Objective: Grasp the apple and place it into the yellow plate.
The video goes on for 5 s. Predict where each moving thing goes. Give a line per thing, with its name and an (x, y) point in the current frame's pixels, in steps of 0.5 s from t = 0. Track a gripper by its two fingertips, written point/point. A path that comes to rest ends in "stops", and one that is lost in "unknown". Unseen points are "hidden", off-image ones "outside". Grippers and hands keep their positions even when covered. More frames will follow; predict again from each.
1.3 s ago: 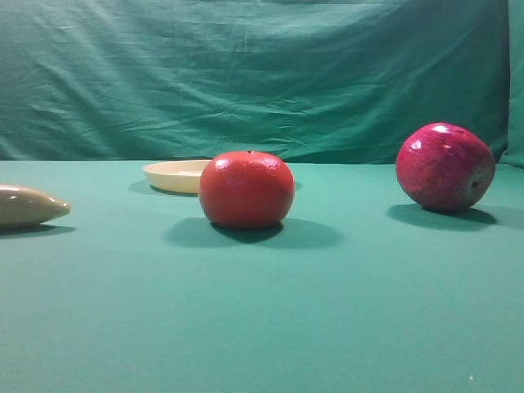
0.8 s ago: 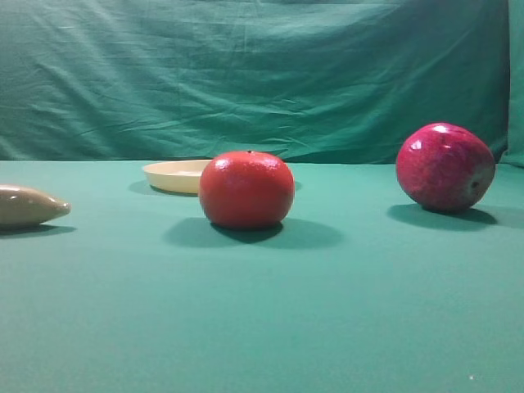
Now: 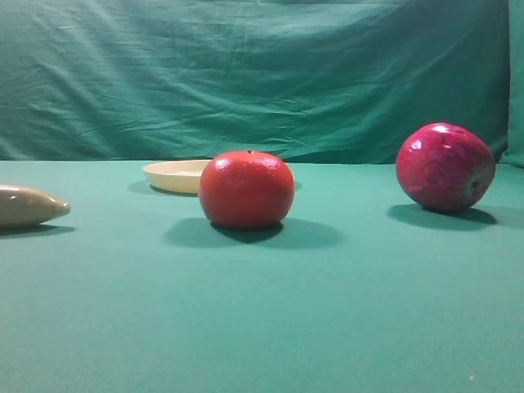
red apple: (445, 167) (445, 167) (445, 167) (445, 167) (445, 167) (446, 167) (446, 167) (446, 165) (358, 98) (253, 73) (223, 124)
black robot gripper: outside outside outside outside (461, 33)/(522, 25) (447, 69)/(517, 59) (424, 130)/(504, 116) (403, 182)/(493, 166) (322, 113)/(398, 102) (219, 84)/(283, 77) (190, 88)/(252, 84)

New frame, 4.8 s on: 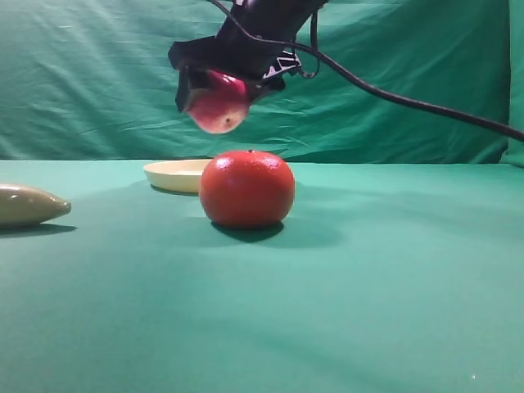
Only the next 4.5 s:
red apple: (217, 100) (228, 148) (225, 149) (220, 149) (225, 149) stops
black robot gripper: (182, 110)/(247, 102) (198, 66)/(256, 67) outside outside outside outside outside outside outside outside

